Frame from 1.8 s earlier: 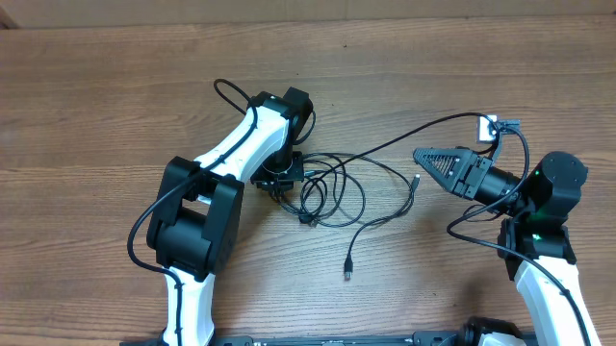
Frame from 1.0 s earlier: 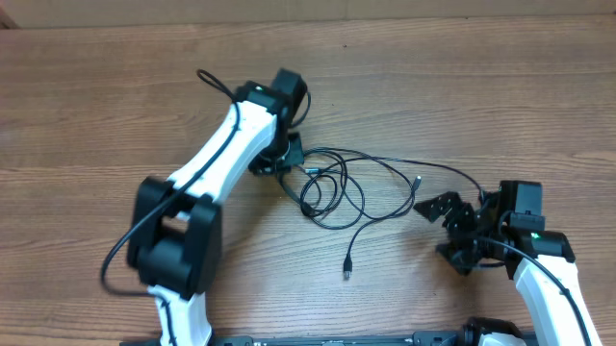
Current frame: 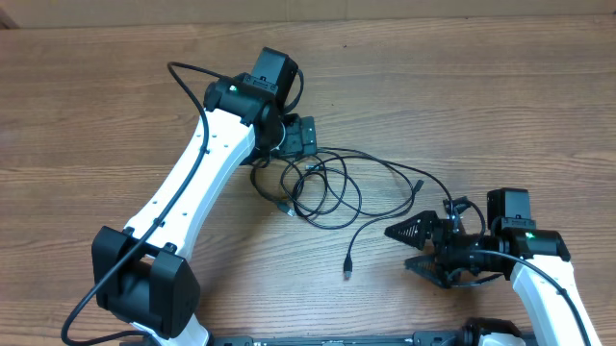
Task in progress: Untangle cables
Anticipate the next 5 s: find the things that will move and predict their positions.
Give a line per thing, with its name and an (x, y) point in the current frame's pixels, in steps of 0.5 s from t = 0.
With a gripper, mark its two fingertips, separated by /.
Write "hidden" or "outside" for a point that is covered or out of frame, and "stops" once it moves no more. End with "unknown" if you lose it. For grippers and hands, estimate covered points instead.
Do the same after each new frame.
tangled black cables: (339, 189) (340, 189) (340, 189) (337, 189) (360, 184) (361, 180) stops
robot's left gripper: (263, 156)/(310, 147) (293, 149)/(339, 149) (346, 173)/(390, 173) (394, 188)/(436, 181) (423, 141)/(460, 133) (383, 97)/(411, 79) (383, 150)/(417, 144) (373, 153)/(410, 149) (326, 145)/(366, 146) (355, 104)/(375, 139) (362, 99)/(378, 134)
robot's right gripper: (387, 235)/(405, 262) (386, 252)/(407, 257) (387, 247)/(410, 247) (387, 243)/(410, 244) (388, 242)/(411, 243) (392, 233)/(418, 240) (416, 235)/(451, 260) (423, 196)/(460, 222) (420, 183)/(455, 211) stops

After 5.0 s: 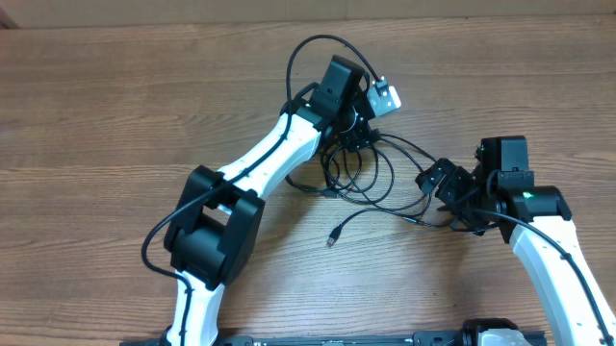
tangled black cables: (358, 179) (358, 179) (358, 179) (348, 172) (335, 163) (329, 158) (324, 167) (332, 188) (337, 184) stops
robot's left gripper: (362, 99)/(378, 134) (371, 113)/(383, 145) (381, 127)/(382, 131) (377, 96)/(377, 96) (342, 71)/(342, 71) (343, 93)/(343, 93) (292, 95)/(292, 95) (258, 123)/(300, 109) (281, 154)/(313, 147) (292, 151)/(323, 149) (309, 159)/(327, 158)
robot's right gripper: (420, 180)/(455, 208) (422, 176)/(457, 204) (423, 175)/(458, 203) (416, 171)/(449, 198) (351, 165)/(383, 178) (346, 165)/(363, 166) (380, 163)/(380, 163) (344, 157)/(344, 157) (349, 148)/(349, 148) (351, 146)/(351, 146) (345, 152)/(345, 152)

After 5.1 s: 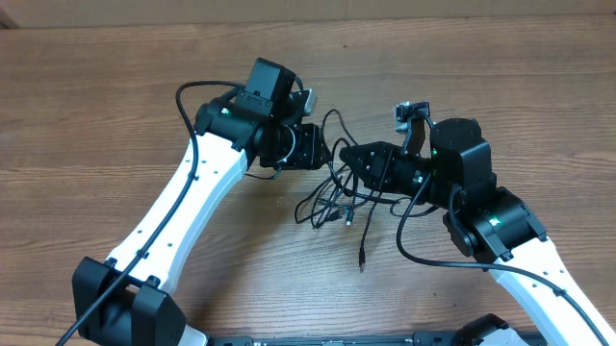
tangled black cables: (339, 187) (337, 187) (327, 183) (326, 170) (326, 162) (327, 164) (327, 168) (334, 181) (328, 195) stops
robot's left gripper: (312, 159)/(331, 157) (332, 162)/(333, 162) (305, 158)/(305, 158) (290, 159)/(290, 158) (288, 162)/(288, 162) (284, 169)/(284, 169) (244, 174)/(244, 173) (201, 178)/(201, 177) (182, 193)/(201, 167) (195, 203)/(227, 168) (262, 234)/(291, 194)
robot's right gripper: (344, 153)/(345, 153) (341, 156)/(341, 156) (352, 177)/(377, 190) (316, 214)/(344, 223) (280, 200)/(308, 201) (285, 179)/(296, 180) (351, 185)/(352, 185) (439, 178)/(439, 178) (452, 166)/(478, 199) (436, 167)/(464, 204) (436, 167)/(464, 204)

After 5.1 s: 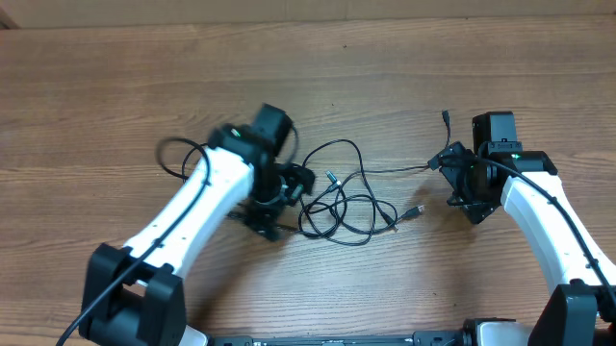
tangled black cables: (327, 196) (327, 196) (327, 196) (321, 192) (302, 176) (287, 162) (296, 176) (296, 181) (288, 174) (284, 172) (282, 173)
robot's left gripper: (282, 236)/(308, 196) (288, 256)/(302, 222) (275, 254)/(284, 226) (277, 232)/(277, 231) (249, 136)/(249, 135) (253, 135)/(253, 134) (291, 157)/(292, 157) (265, 164)/(265, 163) (252, 155)/(252, 155) (251, 155)/(251, 155) (246, 156)/(246, 156)
robot's right gripper: (436, 167)/(464, 204) (436, 167)/(463, 204) (436, 167)/(463, 204) (436, 167)/(463, 204) (436, 167)/(463, 204) (436, 167)/(463, 204) (436, 167)/(463, 204) (436, 167)/(463, 204) (423, 168)/(450, 206) (355, 206)/(377, 226) (305, 205)/(318, 216)

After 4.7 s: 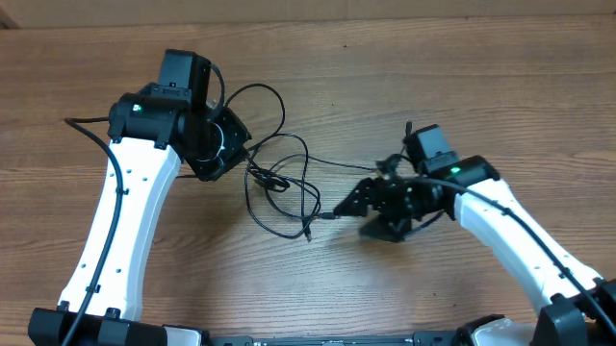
tangled black cables: (283, 172) (282, 173) (283, 175) (281, 175) (281, 173) (283, 179) (289, 187) (307, 191) (319, 192) stops
robot's left gripper: (247, 154)/(247, 154) (246, 157)/(246, 157) (255, 164)/(256, 164) (257, 168)/(258, 167) (260, 170)/(260, 170) (262, 171)/(262, 171) (233, 179)/(244, 161) (292, 201)/(316, 185) (315, 219)/(339, 199) (327, 216)/(339, 201) (340, 209)/(350, 195)
robot's right gripper: (335, 213)/(358, 230) (300, 202)/(314, 219) (296, 210)/(308, 230) (292, 198)/(299, 226) (293, 172)/(297, 203) (285, 197)/(285, 197) (310, 201)/(310, 201) (357, 191)/(358, 191) (376, 192)/(376, 192) (367, 185)/(367, 185) (368, 181)/(368, 181)

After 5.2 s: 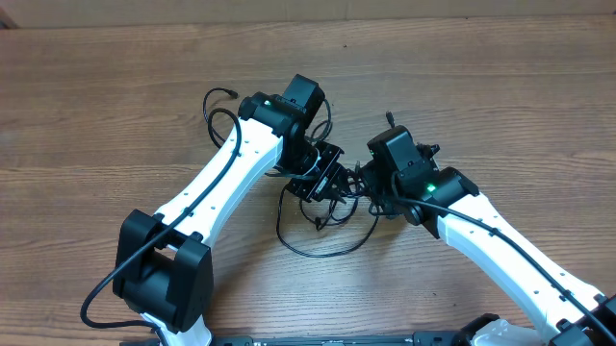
robot's left gripper: (348, 200)/(350, 195) (349, 196)/(349, 196) (334, 187)/(334, 187) (324, 181)/(325, 181) (325, 181)/(326, 181) (326, 181)/(326, 181) (325, 178)/(325, 178) (323, 180)/(324, 179) (325, 182)/(326, 178) (328, 175)/(328, 174) (328, 171)/(328, 171)
robot's right gripper: (370, 180)/(370, 180) (374, 186)/(374, 186) (375, 176)/(391, 196) (352, 187)/(367, 206) (338, 192)/(350, 214) (336, 192)/(346, 212) (330, 186)/(338, 205) (337, 178)/(346, 202) (345, 186)/(357, 217) (349, 187)/(357, 217) (341, 186)/(348, 219)

